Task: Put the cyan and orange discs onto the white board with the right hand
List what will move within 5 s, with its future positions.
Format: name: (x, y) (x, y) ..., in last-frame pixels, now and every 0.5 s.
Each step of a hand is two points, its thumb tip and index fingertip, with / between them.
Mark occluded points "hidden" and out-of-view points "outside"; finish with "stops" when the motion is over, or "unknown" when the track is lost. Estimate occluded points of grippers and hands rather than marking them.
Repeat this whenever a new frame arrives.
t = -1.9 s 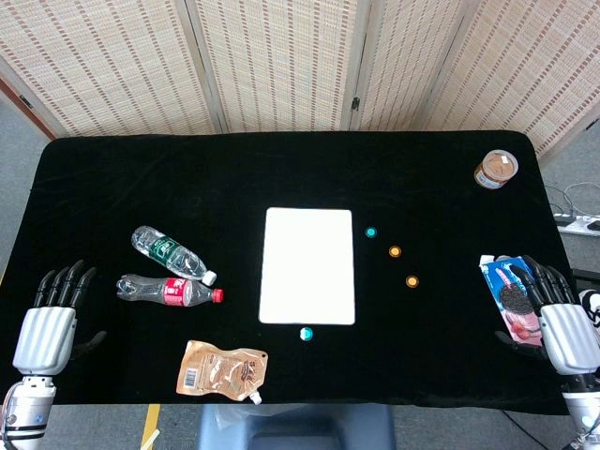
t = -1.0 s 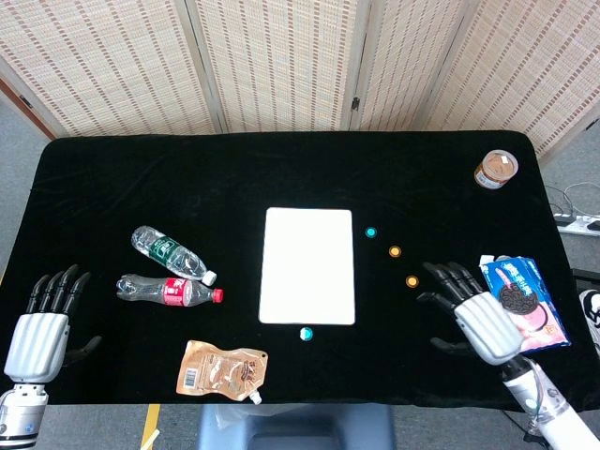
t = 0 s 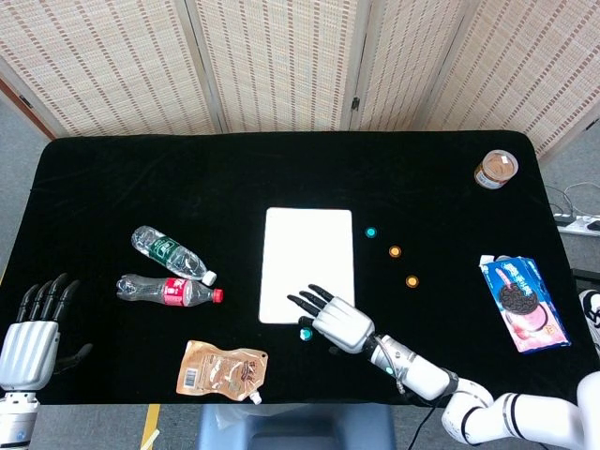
cyan disc: (306, 334) (306, 334) (306, 334) (306, 335) (301, 317) (295, 303) stops
left hand: (91, 345)/(78, 281) (93, 344)/(80, 280) (93, 344)/(81, 279) (93, 344)/(81, 279) (93, 344)/(81, 279) (93, 344)/(81, 279) (97, 342)/(86, 278) stops
right hand: (330, 350)/(301, 323) (318, 345)/(295, 325) (310, 339)/(294, 325) (310, 339)/(297, 328) (305, 323)/(292, 311) (302, 308)/(286, 292) (339, 273)/(323, 245) (378, 244)/(369, 217) (373, 241)/(367, 222) stops

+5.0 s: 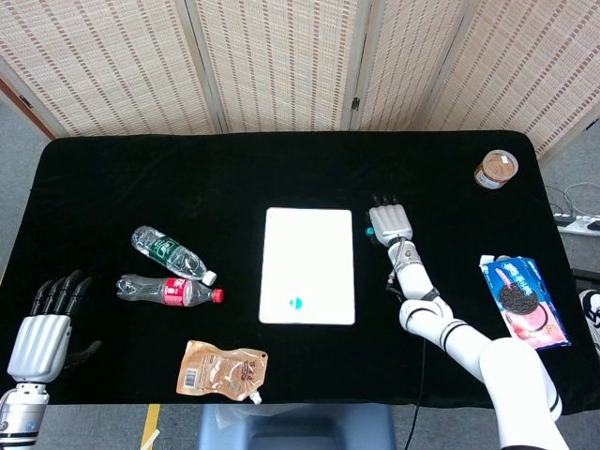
cyan disc: (370, 231) (367, 234) (339, 278) (322, 303) (316, 305) stops
orange disc: hidden hidden (412, 281) (412, 281) (412, 281) (412, 281) (412, 281) (412, 281) (412, 282) (410, 280) (373, 275)
right hand: (371, 238)/(367, 224) (368, 242)/(364, 227) (345, 285)/(334, 271) (329, 309)/(315, 297) (322, 310)/(306, 295) (336, 292)/(316, 270) (405, 282)/(395, 258) (418, 292)/(412, 270) (416, 290)/(410, 273) (414, 288)/(407, 273) (378, 283)/(369, 267)

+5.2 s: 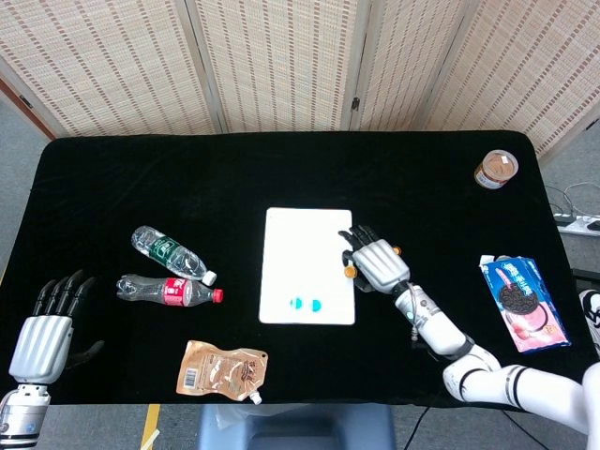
orange disc: (350, 272) (307, 272) (300, 271) stops
orange disc: (395, 251) (395, 251) (395, 251) (395, 251) (395, 251) (395, 251) (395, 251) (395, 251) (377, 254) (341, 262) (320, 267)
right hand: (355, 280)/(345, 263) (313, 278)/(303, 264) (306, 278)/(295, 263) (306, 270)/(290, 245) (349, 257)/(337, 234) (389, 260)/(381, 239) (397, 260)/(391, 242) (397, 258)/(392, 244) (379, 261)/(373, 247) (345, 269)/(336, 255) (323, 275)/(315, 261)

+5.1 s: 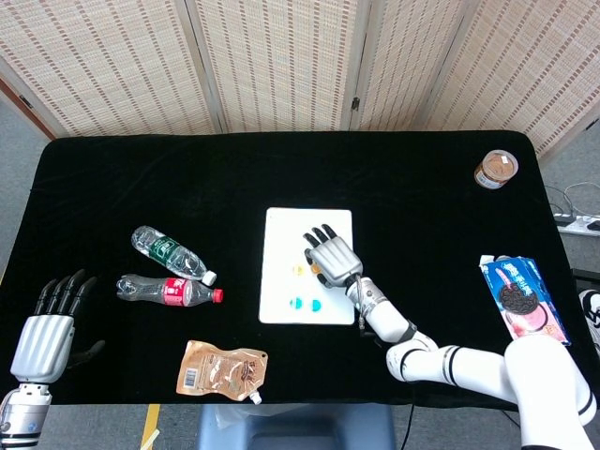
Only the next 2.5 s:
right hand: (319, 276)/(310, 262) (315, 276)/(306, 262) (316, 275)/(305, 258) (366, 252)/(357, 225) (456, 272)/(457, 223) (501, 312)/(512, 260)

